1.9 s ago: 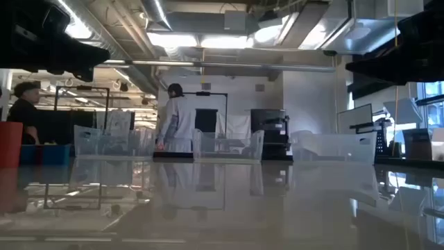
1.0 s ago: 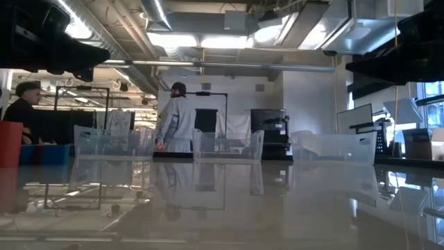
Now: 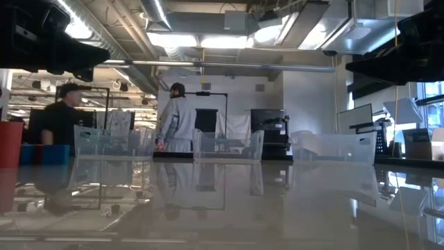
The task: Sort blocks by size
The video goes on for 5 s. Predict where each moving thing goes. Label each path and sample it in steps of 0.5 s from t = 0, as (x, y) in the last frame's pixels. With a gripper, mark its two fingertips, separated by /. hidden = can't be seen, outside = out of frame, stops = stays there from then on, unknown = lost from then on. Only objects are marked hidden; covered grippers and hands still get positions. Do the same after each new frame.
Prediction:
robot's left gripper: (108, 57)/(108, 56) (108, 57)/(108, 56) (108, 56)/(108, 56) (111, 41)/(111, 41) (122, 5)/(121, 4) (119, 43)/(119, 43) (99, 82)/(99, 82) (97, 71)/(96, 58) (36, 92)/(33, 83) (18, 106)/(14, 102) (10, 125)/(5, 126)

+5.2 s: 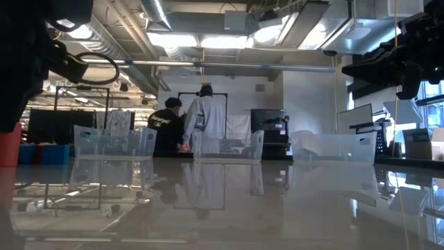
red cylinder block: (8, 144) (7, 144) (37, 122) (89, 87) (118, 82) (127, 86) (129, 103) (129, 125) (130, 141) (128, 145) (128, 145)
robot's left gripper: (10, 133)/(7, 134) (3, 142)/outside (19, 121)/(16, 120) (91, 83)/(93, 81) (117, 79)/(122, 80) (125, 83)/(131, 85) (126, 100)/(132, 101) (125, 122)/(130, 125) (124, 139)/(130, 141) (128, 128)/(136, 130) (118, 95)/(125, 96)

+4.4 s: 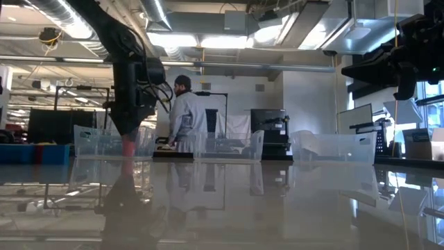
blue cylinder block: (15, 154) (15, 154) (15, 154) (15, 154) (15, 154) (15, 154) (15, 154) (14, 154) (24, 125) (68, 113) (112, 101)
robot's left gripper: (125, 134)/(133, 137) (122, 100)/(130, 101) (99, 88)/(104, 86) (64, 95)/(62, 93) (29, 127)/(21, 129) (23, 142)/(10, 146) (24, 160)/(9, 165) (21, 161)/(11, 165) (59, 123)/(52, 124) (113, 87)/(114, 88) (138, 87)/(142, 89)

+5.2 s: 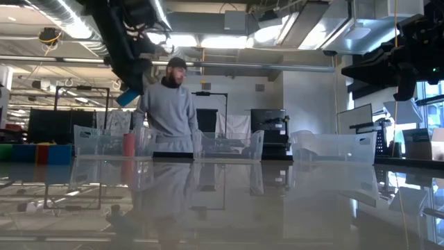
blue cylinder block: (130, 96) (134, 117) (138, 138) (141, 151) stops
yellow cylinder block: hidden hidden hidden hidden hidden hidden hidden hidden (65, 147) (100, 116) (120, 110)
robot's left gripper: (135, 92)/(140, 94) (126, 110)/(131, 113) (125, 115)/(132, 119) (111, 109)/(119, 111) (84, 107)/(94, 110) (58, 129)/(69, 134) (48, 149)/(60, 154) (45, 156)/(54, 160) (60, 148)/(66, 151) (100, 117)/(105, 119) (120, 110)/(126, 112)

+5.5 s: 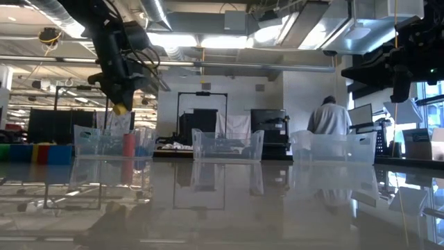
yellow cylinder block: (121, 109) (119, 135) (117, 149) stops
green cylinder block: (4, 153) (4, 153) (4, 153) (4, 153) (4, 153) (4, 153) (3, 153) (3, 153) (3, 153) (4, 153) (15, 153)
blue cube block: (59, 155) (59, 155) (59, 155) (59, 155) (59, 155) (59, 155) (59, 155) (55, 155) (50, 155) (44, 156) (48, 156)
red cube block: (44, 154) (44, 154) (44, 154) (44, 154) (44, 154) (44, 154) (44, 154) (48, 154) (55, 153) (62, 153) (76, 154)
robot's left gripper: (121, 107)/(128, 109) (119, 108)/(129, 110) (100, 109)/(109, 112) (74, 116)/(83, 119) (55, 130)/(55, 133) (24, 129)/(23, 130) (2, 140)/(2, 140) outside outside outside (22, 149)/(22, 149)

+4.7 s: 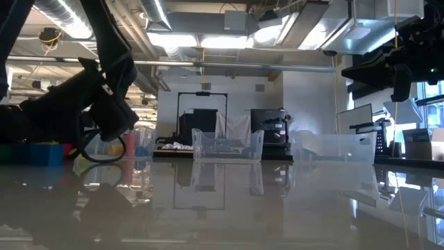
green cylinder block: (5, 153) (21, 153) (31, 153) (32, 153) (39, 149) (56, 137) (73, 125) (106, 110) (124, 106) (121, 109) (118, 126)
red cube block: (67, 153) (83, 155) (92, 156) (93, 156) (95, 156) (97, 156) stops
robot's left gripper: outside (28, 142)/(28, 142) (48, 127)/(48, 127) (30, 140)/(35, 143) (35, 148)/(40, 151) (29, 160)/(33, 164) (55, 140)/(58, 143) (109, 107)/(112, 110) (122, 109)/(127, 111) (113, 112)/(119, 115) (112, 115)/(121, 118)

